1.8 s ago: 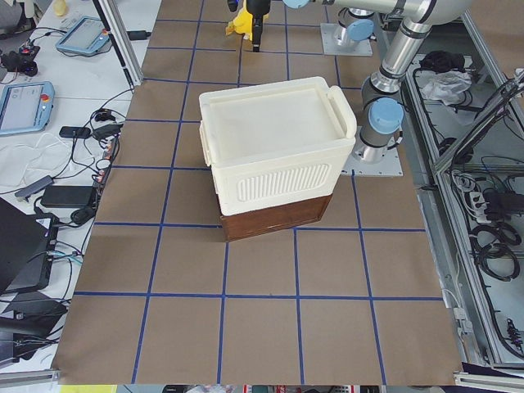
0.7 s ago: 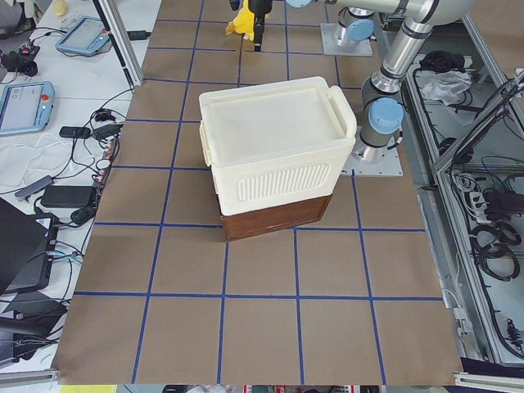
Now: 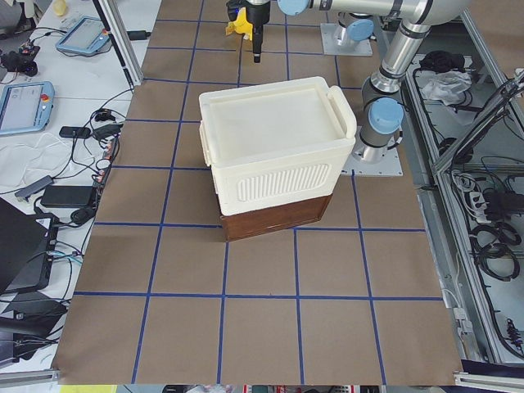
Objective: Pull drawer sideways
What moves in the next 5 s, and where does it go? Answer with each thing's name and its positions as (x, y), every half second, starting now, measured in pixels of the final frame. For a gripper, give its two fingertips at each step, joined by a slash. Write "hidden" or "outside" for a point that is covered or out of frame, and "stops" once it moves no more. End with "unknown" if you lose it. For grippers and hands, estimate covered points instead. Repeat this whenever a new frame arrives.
robot gripper: (257, 62)/(257, 58) (254, 80)/(254, 75) (251, 97)/(251, 92) (247, 115)/(247, 109) (250, 124)/(250, 118) (252, 129)/(252, 123) (252, 132)/(252, 127) (253, 135)/(253, 129) stops

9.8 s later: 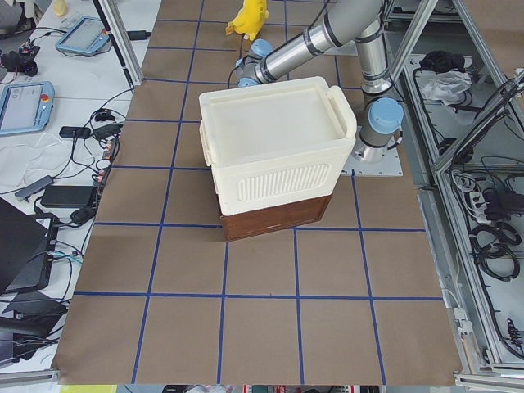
robot gripper: (252, 132)/(252, 129) (252, 131)/(252, 127) (253, 129)/(253, 126) (253, 128)/(253, 125) (253, 127)/(253, 124) (254, 126)/(254, 123) (254, 125)/(254, 122) stops

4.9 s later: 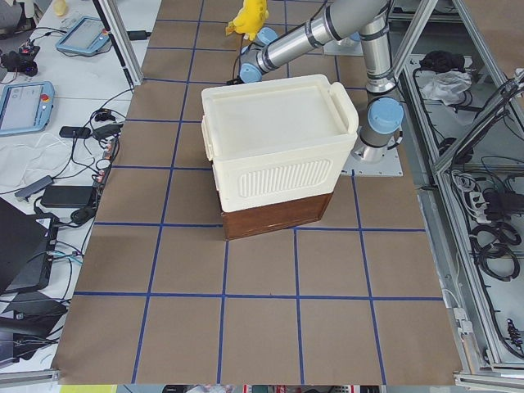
robot gripper: (255, 121)/(255, 118) (255, 121)/(255, 118) (254, 120)/(254, 117) (254, 117)/(254, 113) (254, 109)/(254, 105) (254, 101)/(254, 97) (255, 89)/(255, 85) (256, 72)/(256, 69) (256, 57)/(256, 54) (252, 60)/(252, 56) (248, 61)/(248, 58)

